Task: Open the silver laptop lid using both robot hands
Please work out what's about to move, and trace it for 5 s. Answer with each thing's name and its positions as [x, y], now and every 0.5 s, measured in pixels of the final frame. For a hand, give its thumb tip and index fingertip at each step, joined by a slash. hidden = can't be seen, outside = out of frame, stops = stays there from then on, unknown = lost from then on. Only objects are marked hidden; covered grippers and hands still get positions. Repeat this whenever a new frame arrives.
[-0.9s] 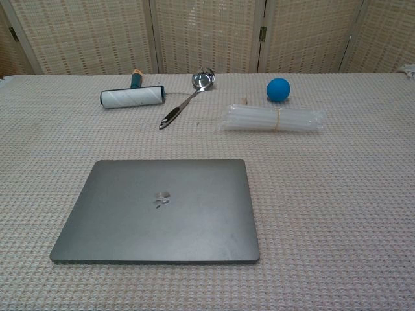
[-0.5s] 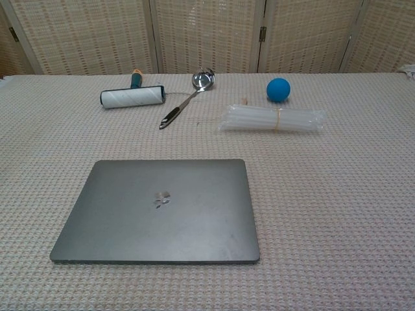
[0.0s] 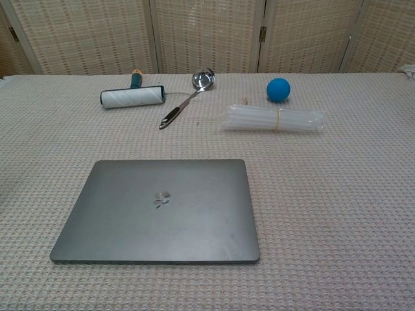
silver laptop: [161, 210] [161, 210] [161, 210] [161, 210] [161, 209] [163, 200] [165, 178] [169, 168] [168, 167] [167, 162] [169, 148]
left robot hand: outside [54, 203]/[113, 111] [116, 246]/[184, 160] [155, 271]/[223, 193] [156, 269]/[216, 195] [156, 249]/[207, 179] [156, 186]/[192, 136] [162, 146]/[192, 100] [163, 136]/[192, 90] [162, 129]/[190, 84] [160, 102]/[184, 62]
right robot hand: outside outside outside outside outside outside outside [396, 183]/[331, 159] [302, 196]/[249, 181] [260, 207]/[216, 196] [253, 207]/[211, 196]

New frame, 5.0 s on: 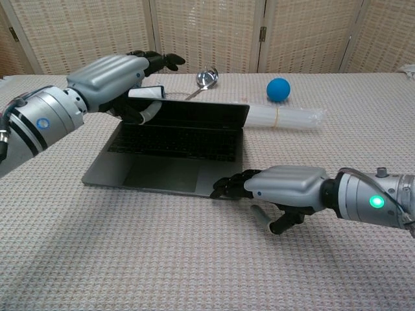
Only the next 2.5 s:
silver laptop: [169, 148] [168, 124] [167, 111] stops
left robot hand: [160, 102]/[184, 62] [145, 71]/[158, 21] [116, 49]/[115, 3] [96, 52]/[96, 6] [43, 71]/[45, 18] outside
right robot hand: [253, 207]/[211, 196] [248, 202]/[208, 192] [246, 200]/[206, 189] [261, 185]/[221, 172] [317, 127]/[272, 104] outside

